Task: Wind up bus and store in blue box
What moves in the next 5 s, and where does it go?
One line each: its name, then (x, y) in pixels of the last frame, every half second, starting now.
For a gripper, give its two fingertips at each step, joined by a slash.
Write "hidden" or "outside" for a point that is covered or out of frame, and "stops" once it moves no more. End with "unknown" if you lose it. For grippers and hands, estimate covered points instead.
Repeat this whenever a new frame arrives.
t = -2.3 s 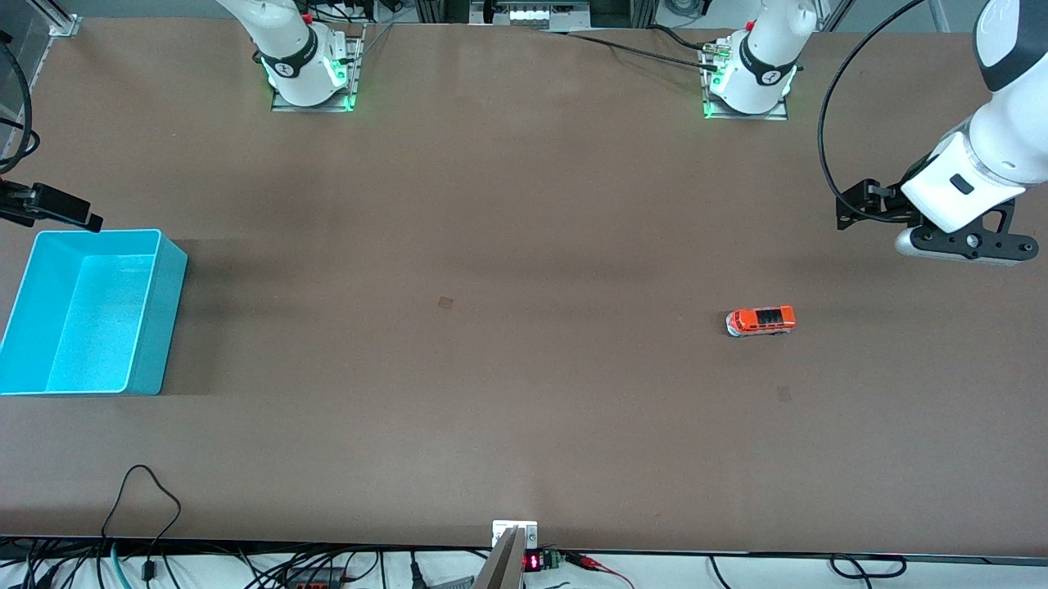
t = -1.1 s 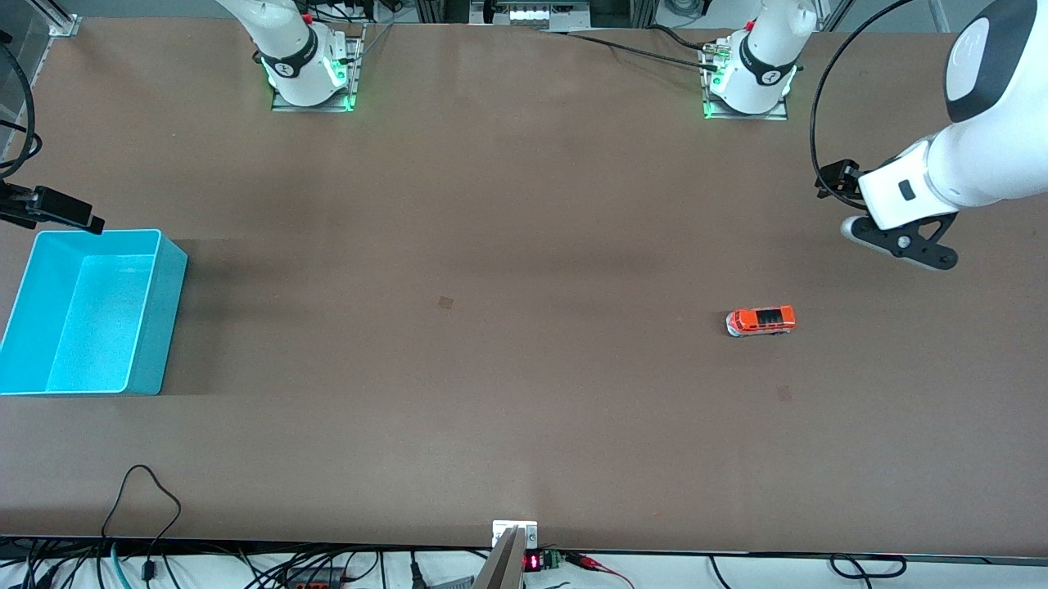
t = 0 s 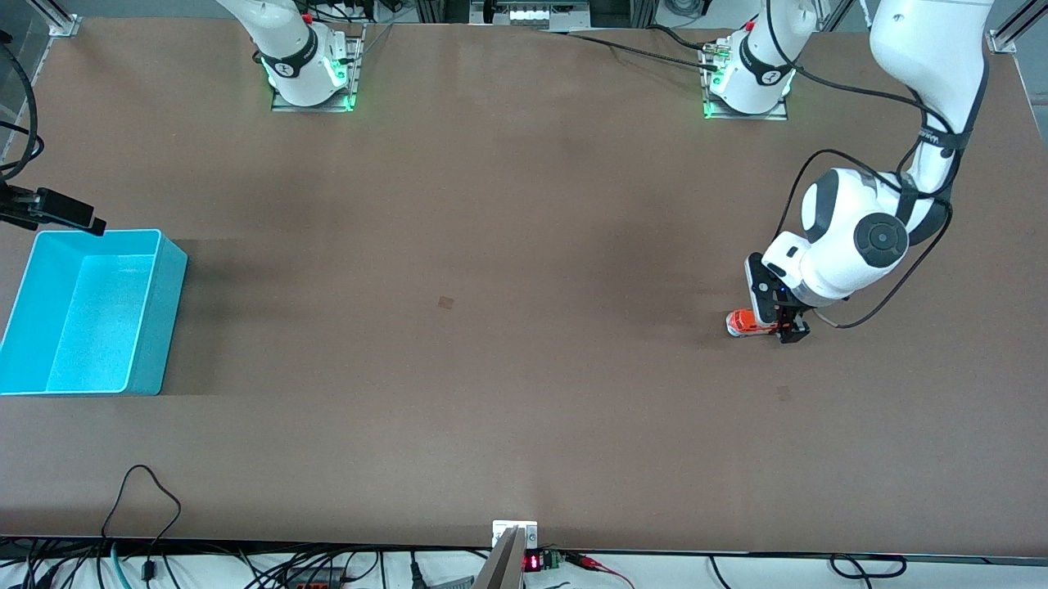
orange toy bus: (761, 321) (761, 321) (761, 321) (797, 323) (841, 325) (837, 326) (759, 326) (611, 326) (427, 324) (240, 322) (229, 322)
robot's left gripper: (764, 287)/(774, 330) (763, 301)/(770, 337) (762, 309)/(766, 331) (782, 309)/(785, 332) (853, 314)/(856, 336) (862, 305)/(868, 346) (884, 293)/(890, 339) (902, 256)/(921, 305) (920, 226)/(957, 268) (944, 196)/(995, 230) (943, 183)/(1008, 208)

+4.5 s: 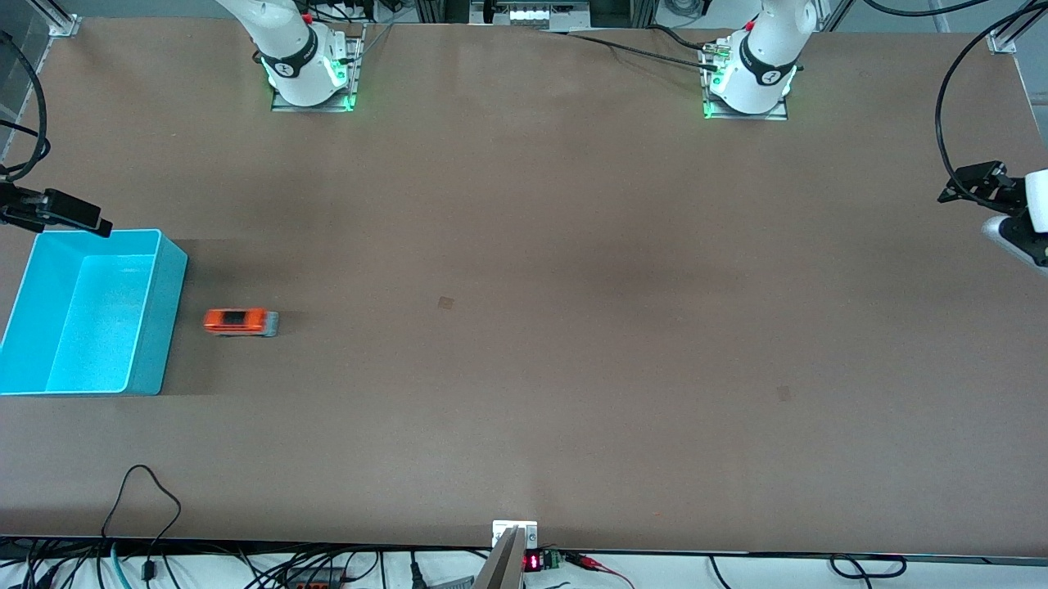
orange toy bus: (241, 322) (229, 322) (218, 321) (207, 321) stops
robot's left gripper: (943, 197)/(994, 231) (946, 184)/(1011, 209) (898, 200)/(964, 200) (848, 206)/(912, 209) stops
robot's right gripper: (44, 226)/(103, 229) (45, 227)/(104, 230) (92, 248)/(142, 250) (151, 273)/(195, 254) (164, 299)/(198, 263) (177, 311)/(200, 271) (183, 327)/(204, 286) (192, 336)/(209, 296) (200, 340)/(215, 300) (209, 334)/(217, 311) (210, 340)/(223, 318)

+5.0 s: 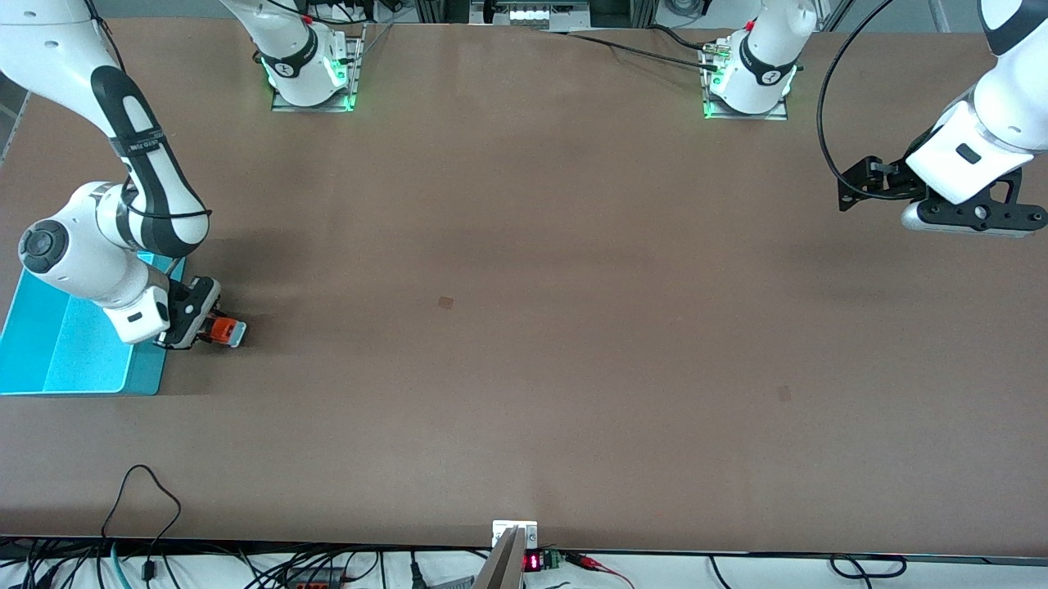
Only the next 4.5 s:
orange toy bus: (213, 329) (165, 312) (118, 294) (70, 277) (82, 276) (95, 275) (103, 275) stops
robot's right gripper: (209, 339)/(221, 317) (168, 326)/(191, 306) (58, 285)/(87, 280) (58, 286)/(84, 287) (86, 285)/(109, 287) (85, 282)/(114, 286) (54, 288)/(98, 292) (24, 272)/(82, 266) (32, 212)/(101, 204) (29, 209)/(97, 202)

